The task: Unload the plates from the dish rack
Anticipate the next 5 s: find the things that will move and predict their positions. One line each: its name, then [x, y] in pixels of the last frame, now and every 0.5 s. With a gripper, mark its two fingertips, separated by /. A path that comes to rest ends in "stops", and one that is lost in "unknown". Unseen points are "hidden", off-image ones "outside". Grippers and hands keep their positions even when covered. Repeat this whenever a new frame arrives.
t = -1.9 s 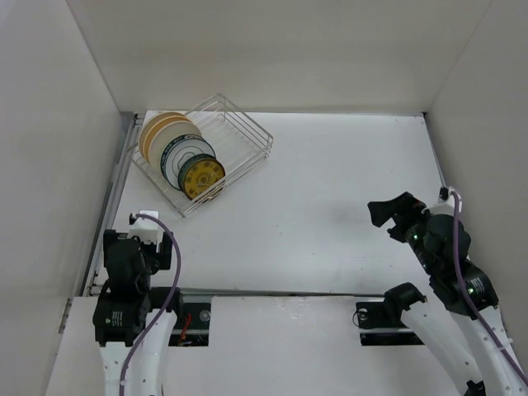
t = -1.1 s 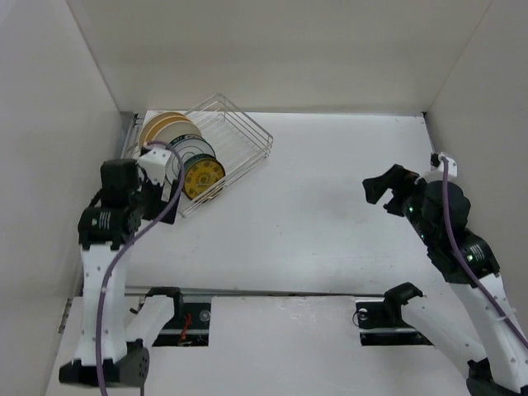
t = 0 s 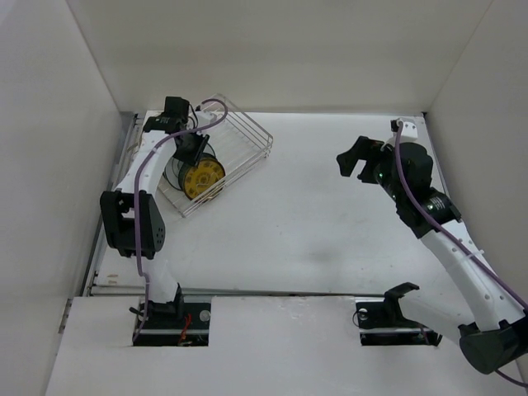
small yellow patterned plate: [204, 179] [204, 179] [201, 155] [236, 168] [262, 182] [273, 188] [294, 178] [311, 186] [309, 196] stops
robot's left gripper: [191, 162]/[197, 165] [193, 167]/[196, 168] [187, 146]/[189, 147] [204, 135]/[206, 135] [247, 176]/[249, 177] [250, 178]/[252, 178] [222, 159]/[248, 168] [175, 147]/[204, 161] [173, 150]/[192, 160] [166, 142]/[195, 157] [184, 153]/[199, 163]
robot's right gripper: [339, 155]/[366, 159] [344, 154]/[371, 158] [346, 155]/[374, 159] [316, 158]/[338, 159] [284, 176]/[299, 174] [288, 180]/[288, 180] [302, 182]/[302, 182] [329, 193]/[329, 193] [326, 191]/[336, 197] [330, 182]/[341, 188] [330, 186]/[341, 191]

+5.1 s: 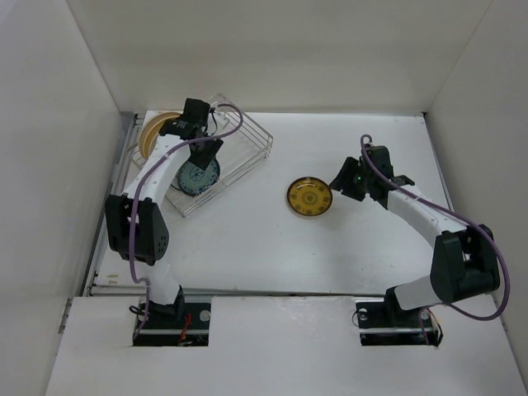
small blue patterned plate: [199, 175] [200, 172] [198, 146] [256, 177] [268, 187] [277, 185] [308, 189] [309, 195] stops
robot's left gripper: [187, 155]/[201, 165] [192, 168]/[194, 169] [187, 143]/[190, 145] [243, 172]/[245, 173] [257, 184]/[258, 184] [234, 179]/[252, 187] [194, 154]/[223, 166] [186, 152]/[216, 165] [170, 149]/[192, 159] [169, 148]/[183, 154] [167, 150]/[179, 154]
robot's right gripper: [330, 186]/[341, 192] [331, 181]/[343, 186] [332, 177]/[345, 183] [299, 175]/[311, 175] [284, 188]/[288, 188] [295, 186]/[295, 186] [327, 191]/[327, 191] [320, 195]/[336, 202] [322, 198]/[339, 204] [321, 195]/[338, 201] [317, 195]/[334, 201]

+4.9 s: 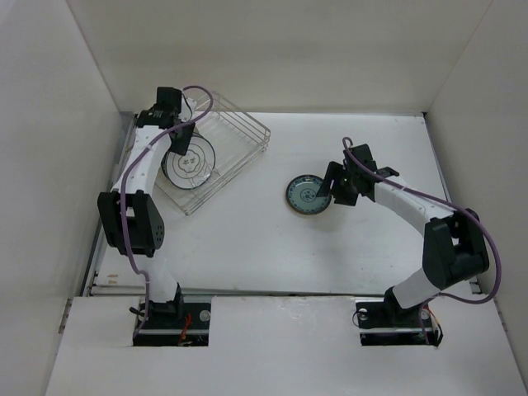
white plate with thin dark rings: [190, 163] [191, 160] [188, 149] [224, 144] [265, 172] [269, 179] [344, 143] [366, 159] [367, 166] stops
robot's left gripper: [166, 148]/[179, 152] [173, 154]/[180, 156] [176, 148]/[178, 148] [201, 136]/[203, 136] [251, 171]/[251, 171] [243, 168]/[253, 174] [184, 140]/[214, 146] [159, 143]/[190, 151] [164, 146]/[192, 155] [162, 141]/[183, 149] [174, 144]/[176, 145]
robot's right gripper: [317, 195]/[334, 201] [317, 194]/[333, 200] [317, 192]/[334, 198] [307, 177]/[322, 181] [288, 169]/[302, 170] [289, 176]/[289, 176] [359, 149]/[359, 149] [377, 166]/[380, 172] [379, 176]/[386, 194] [387, 167]/[397, 185] [381, 158]/[394, 174]

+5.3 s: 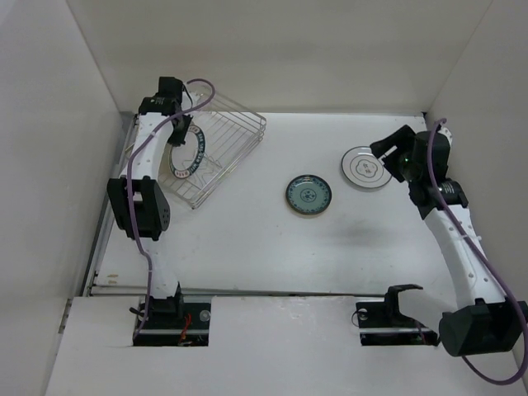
white plate with green lettered rim: [187, 151] [197, 117] [254, 157] [257, 166] [282, 150] [358, 144] [368, 163] [365, 167] stops
robot's left gripper: [174, 143]/[176, 144] [179, 115]/[181, 116] [235, 154]/[236, 154] [235, 162]/[237, 162] [215, 159]/[239, 160] [163, 128]/[196, 136] [159, 132]/[192, 140] [156, 131]/[189, 140] [148, 128]/[176, 139] [152, 133]/[167, 138] [156, 134]/[165, 137]
robot's right gripper: [373, 145]/[387, 159] [323, 151]/[339, 158] [282, 163]/[296, 165] [278, 169]/[278, 169] [298, 156]/[298, 156] [379, 152]/[379, 152] [381, 172]/[382, 174] [374, 174]/[384, 190] [372, 173]/[383, 188] [368, 163]/[381, 177] [368, 165]/[382, 179]

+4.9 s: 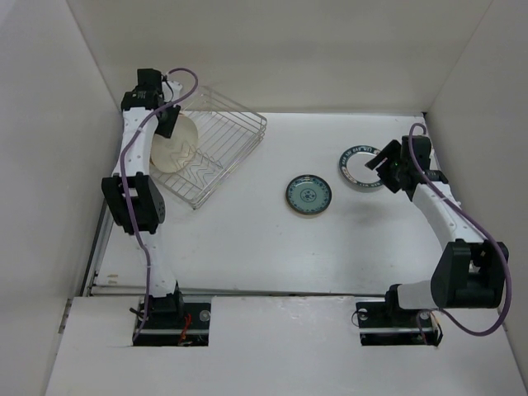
cream plate: [174, 144] [177, 132] [182, 103] [232, 171] [255, 222] [261, 231] stops
robot's left gripper: [155, 132]/[166, 136] [156, 131]/[159, 133] [158, 102]/[162, 103] [229, 186]/[232, 187] [232, 207]/[242, 213] [226, 184]/[242, 196] [215, 141]/[237, 155] [143, 117]/[169, 123] [150, 128]/[161, 131] [151, 127]/[163, 131] [149, 132]/[152, 133]

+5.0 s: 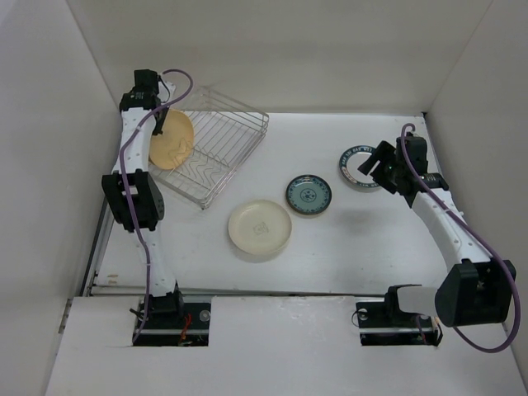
orange plate: [172, 139] [169, 121] [205, 133] [263, 195] [257, 191] [260, 210] [257, 222] stops
cream plate: [165, 138] [166, 139] [166, 139] [166, 139] [166, 139] [166, 139] [166, 139] [166, 139] [166, 139] [168, 139] [170, 101]
robot's left gripper: [149, 132]/[151, 133] [143, 114]/[146, 116] [180, 124]/[183, 125] [237, 183]/[239, 184] [229, 176]/[241, 182] [193, 152]/[217, 161] [174, 139]/[201, 150] [127, 113]/[160, 122] [147, 127]/[162, 132] [148, 127]/[151, 127] [135, 92]/[138, 93]
robot's right gripper: [360, 168]/[377, 179] [358, 168]/[375, 179] [317, 168]/[334, 172] [284, 181]/[299, 182] [286, 187]/[286, 187] [288, 205]/[288, 205] [282, 216]/[293, 215] [284, 209]/[296, 209] [282, 193]/[295, 193] [282, 194]/[296, 194] [284, 190]/[298, 190]

